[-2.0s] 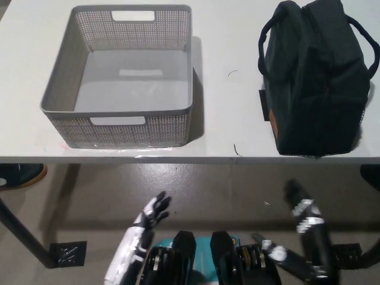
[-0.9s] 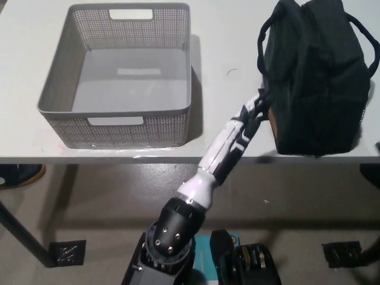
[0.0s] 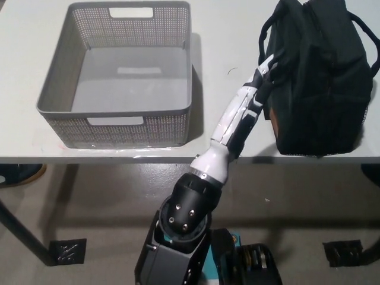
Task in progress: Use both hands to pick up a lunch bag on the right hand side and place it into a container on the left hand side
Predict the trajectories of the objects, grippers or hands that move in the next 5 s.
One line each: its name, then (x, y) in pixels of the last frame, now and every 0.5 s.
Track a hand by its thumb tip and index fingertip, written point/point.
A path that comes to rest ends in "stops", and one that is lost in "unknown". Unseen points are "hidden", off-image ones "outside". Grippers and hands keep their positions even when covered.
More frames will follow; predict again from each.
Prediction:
black lunch bag: (318, 78) (318, 78) (318, 78) (318, 78) (317, 77) (306, 72) (312, 74) (328, 80) (326, 62) (323, 28) (306, 13)
left robot hand: (269, 81)/(283, 50) (282, 69)/(294, 44) (229, 13)/(237, 2) (274, 10)/(274, 15) (285, 20)/(285, 29) (274, 33)/(273, 38) (292, 30)/(287, 39) (313, 36)/(308, 48) (312, 30)/(306, 42) outside outside
right robot hand: outside outside outside (368, 43)/(379, 27) (359, 48)/(376, 26) (340, 59)/(347, 25) (347, 62)/(360, 30) (360, 66)/(375, 34) (358, 61)/(379, 23) outside outside

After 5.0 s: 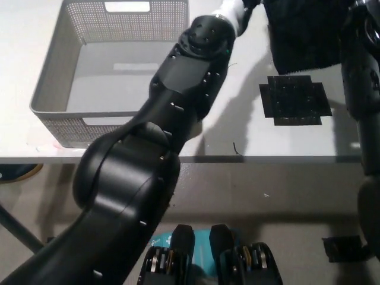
black lunch bag: (306, 13) (284, 2) (244, 3) (165, 13) (109, 28) (106, 44) (110, 48) (117, 49) (117, 50) (119, 50) (121, 51)
left robot hand: outside outside outside outside outside (40, 0)/(61, 7) (54, 16)/(63, 27) (25, 49)/(25, 62) (11, 49)/(10, 61) (43, 109)/(55, 106) (93, 193)/(121, 170)
right robot hand: outside outside outside outside outside (95, 9)/(115, 0) (151, 12)/(167, 0) (193, 17)/(211, 0) (205, 45)/(224, 2) (213, 110)/(234, 57) (232, 190)/(255, 136)

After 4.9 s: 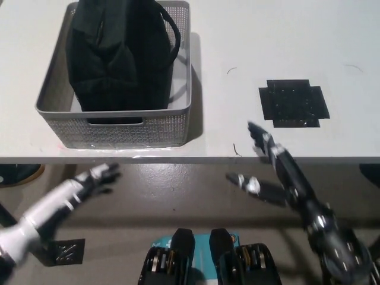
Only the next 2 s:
left robot hand: (93, 185)/(118, 165) (96, 229)/(131, 191) (98, 220)/(121, 196) (92, 216)/(111, 193) (89, 214)/(108, 190)
right robot hand: (226, 175)/(249, 123) (256, 248)/(278, 186) (253, 234)/(277, 186) (257, 228)/(282, 183) (259, 226)/(284, 180)

